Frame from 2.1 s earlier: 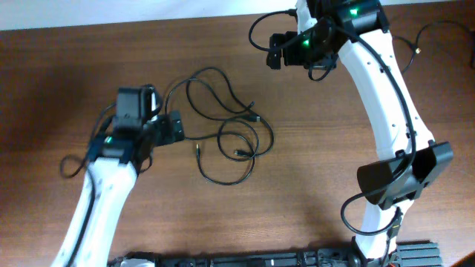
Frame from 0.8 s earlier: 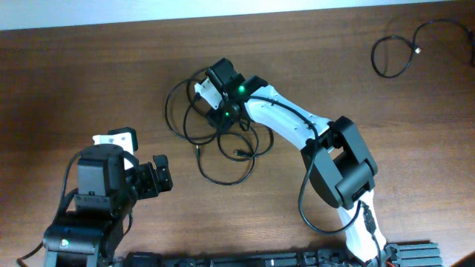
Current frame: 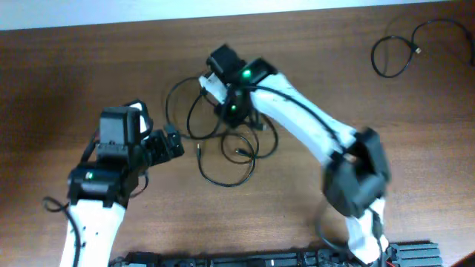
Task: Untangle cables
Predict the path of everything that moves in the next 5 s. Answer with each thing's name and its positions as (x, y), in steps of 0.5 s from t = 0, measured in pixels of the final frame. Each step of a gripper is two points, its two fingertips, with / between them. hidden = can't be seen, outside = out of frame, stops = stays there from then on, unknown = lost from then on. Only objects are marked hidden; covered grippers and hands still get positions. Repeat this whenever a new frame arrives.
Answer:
black cable with small plugs: (229, 152) (239, 145) (263, 144) (263, 144) (263, 144) (263, 144) (263, 144) (263, 144) (262, 144) (255, 145) (254, 118)
black cable with large plugs: (217, 119) (235, 100) (304, 88) (312, 96) (303, 117) (295, 136) (424, 143) (442, 144) (434, 142) stops
robot's left gripper: (139, 149)/(177, 137) (181, 125)/(209, 110) (189, 130)/(217, 117) (189, 131)/(216, 118) (189, 131)/(216, 118) (189, 131)/(216, 118) (189, 131)/(216, 118) (189, 131)/(216, 118) (189, 127)/(217, 114) (126, 162)/(147, 135) (99, 183)/(135, 162)
robot's right gripper: (228, 117)/(228, 116) (243, 64)/(243, 64) outside (366, 34)/(366, 34) (323, 93)/(326, 93) (313, 113)/(314, 113) (450, 98)/(450, 98) (438, 129)/(457, 141) (314, 90)/(346, 98) (263, 152)/(279, 143) (256, 127)/(256, 127)

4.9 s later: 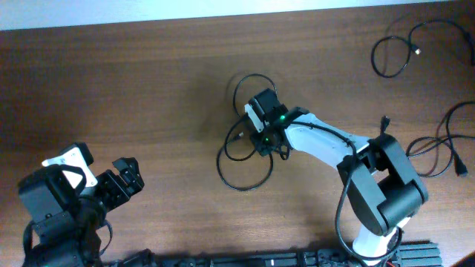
black cable with small plugs: (248, 136) (282, 62) (318, 46) (308, 53) (316, 50) (325, 47) (319, 60) (319, 64) stops
robot's right gripper: (262, 141)/(262, 141) (324, 38)/(325, 38) (367, 36)/(367, 36) (323, 75)/(342, 68) (258, 78)/(262, 75) (301, 22)/(301, 22) (302, 64)/(325, 66) (333, 129)/(371, 118) (346, 167)/(392, 151) (337, 146)/(380, 133) (337, 143)/(379, 136)

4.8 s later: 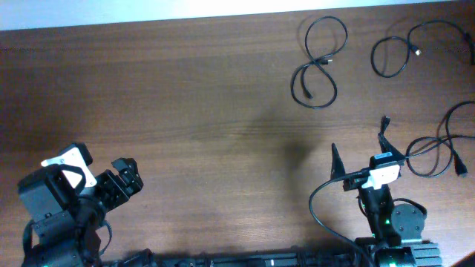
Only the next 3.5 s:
robot's left gripper: (98, 184)/(134, 162) (98, 184)/(134, 162) (111, 183)/(150, 169) (128, 190)/(170, 194) (134, 152)/(174, 156) (134, 155)/(174, 160) (131, 155)/(172, 159) (126, 158)/(166, 157)

